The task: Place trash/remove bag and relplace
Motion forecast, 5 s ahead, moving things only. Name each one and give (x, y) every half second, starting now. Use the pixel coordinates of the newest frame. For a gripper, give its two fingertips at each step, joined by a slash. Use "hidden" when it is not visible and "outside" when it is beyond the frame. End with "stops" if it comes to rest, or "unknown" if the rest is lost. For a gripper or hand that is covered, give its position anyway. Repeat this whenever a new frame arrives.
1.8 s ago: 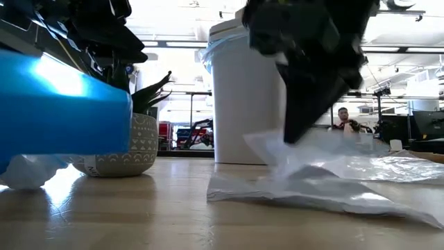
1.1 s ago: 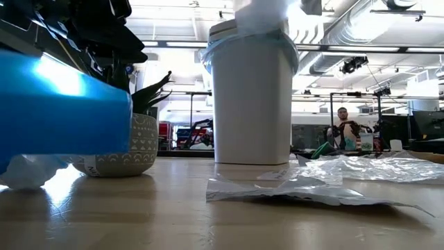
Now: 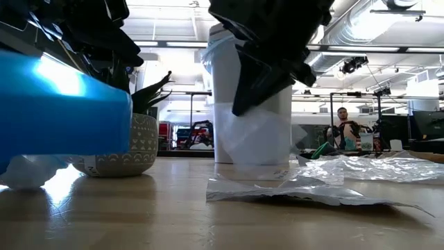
translucent plastic sheet: (257, 139) (257, 139) (246, 138) (225, 117) hidden (262, 7) hidden hidden hidden hidden hidden
thin clear plastic film: (267, 142) (267, 143) (256, 163) (251, 174) stops
robot's left gripper: (143, 61)/(140, 53) (144, 63)/(141, 55) (144, 63)/(141, 55) (143, 63)/(141, 55) (144, 63)/(141, 55) (144, 63)/(141, 55) (144, 63)/(141, 55) (144, 63)/(141, 55) (144, 63)/(141, 55) (147, 73)/(145, 65) (148, 91)/(146, 83)
robot's right gripper: (237, 114)/(237, 114) (232, 114)/(233, 115) (231, 113)/(231, 113) (217, 85)/(217, 85) outside (241, 10)/(241, 10) (249, 34)/(250, 34) (248, 26)/(257, 27) outside (234, 6)/(248, 14) (223, 105)/(246, 109)

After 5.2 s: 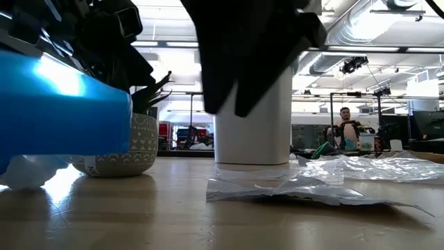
torn printed paper scrap: (305, 192) (305, 192) (305, 192) (291, 189) (275, 184) (266, 152) (249, 74) hidden hidden hidden hidden
robot's left gripper: (155, 81)/(153, 73) (153, 80)/(150, 71) (152, 79)/(149, 70) (152, 75)/(149, 66) (152, 74)/(149, 65) (151, 73)/(147, 64) (152, 73)/(148, 65) (159, 59)/(156, 49) (163, 5)/outside outside outside
robot's right gripper: (216, 115)/(241, 116) (251, 154)/(274, 147) (330, 143)/(331, 129) (320, 216)/(327, 186) (304, 231)/(305, 226) (280, 143)/(280, 143) (252, 36)/(252, 36) outside outside outside outside

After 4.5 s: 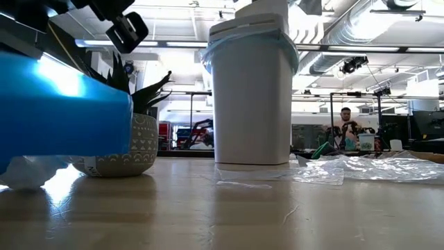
thin clear plastic film: (251, 174) (251, 174) (251, 174) (251, 174) (251, 174) (251, 174) (251, 174) (251, 174) (249, 173) (248, 146) (253, 92)
robot's left gripper: outside outside outside outside outside outside (250, 103)/(249, 96) (246, 173)/(246, 173) (239, 181)/(239, 181) (258, 117)/(258, 117) (253, 67)/(253, 67)
robot's right gripper: outside outside (257, 19)/(257, 19) (260, 22)/(262, 23) (249, 3)/(260, 4) outside outside outside outside outside outside

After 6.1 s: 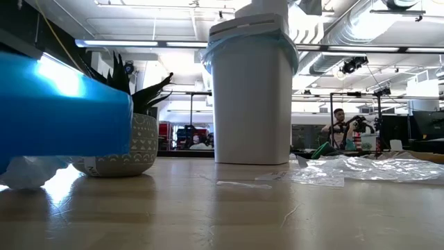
small clear bag with label: (304, 177) (304, 177) (304, 177) (304, 177) (304, 177) (304, 177) (304, 177) (300, 176) (283, 171) (263, 110) hidden
robot's left gripper: outside (238, 26)/(239, 25) (228, 2)/outside outside outside outside outside outside outside outside outside
robot's right gripper: outside outside outside (252, 94)/(267, 89) (294, 136)/(303, 127) (297, 80)/(305, 91) (298, 158)/(300, 158) (291, 175)/(293, 172) (290, 200)/(293, 197) (273, 163)/(273, 163) (239, 24)/(239, 24)

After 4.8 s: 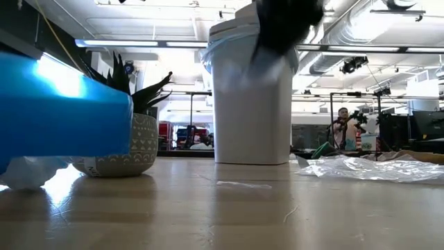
shiny clear plastic wrapper: (368, 169) (368, 169) (368, 169) (368, 169) (368, 169) (368, 169) (368, 169) (364, 169) (339, 170) (295, 177) (295, 177)
large crinkled plastic bag: (385, 169) (385, 169) (385, 169) (385, 169) (385, 169) (385, 169) (385, 169) (382, 169) (355, 171) (305, 176) (305, 176)
robot's left gripper: outside outside outside outside outside outside outside outside outside outside (245, 102)/(237, 95)
robot's right gripper: (251, 83)/(251, 83) outside outside (259, 36)/(261, 36) (254, 35)/(262, 36) outside outside (443, 123)/outside (377, 187)/(390, 188) (317, 127)/(328, 132) (324, 52)/(335, 60)

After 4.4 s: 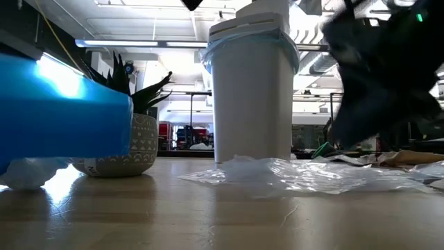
shiny clear plastic wrapper: (295, 177) (295, 177) (295, 177) (285, 164) (263, 108) (258, 24) hidden (260, 3) hidden hidden hidden
large crinkled plastic bag: (305, 176) (305, 176) (305, 176) (304, 175) (295, 175) stops
robot's left gripper: outside (238, 86)/(228, 77) (267, 156)/(263, 157) (271, 194)/(269, 197) (272, 137)/(272, 137) outside outside outside (257, 41)/(257, 40) (258, 33)/(260, 25) outside
robot's right gripper: (329, 144)/(341, 149) (310, 59)/(321, 67) outside/(414, 16) outside outside outside outside (374, 9)/(383, 24) (351, 3)/(362, 20) (345, 3)/(356, 19) (357, 16)/(366, 30)

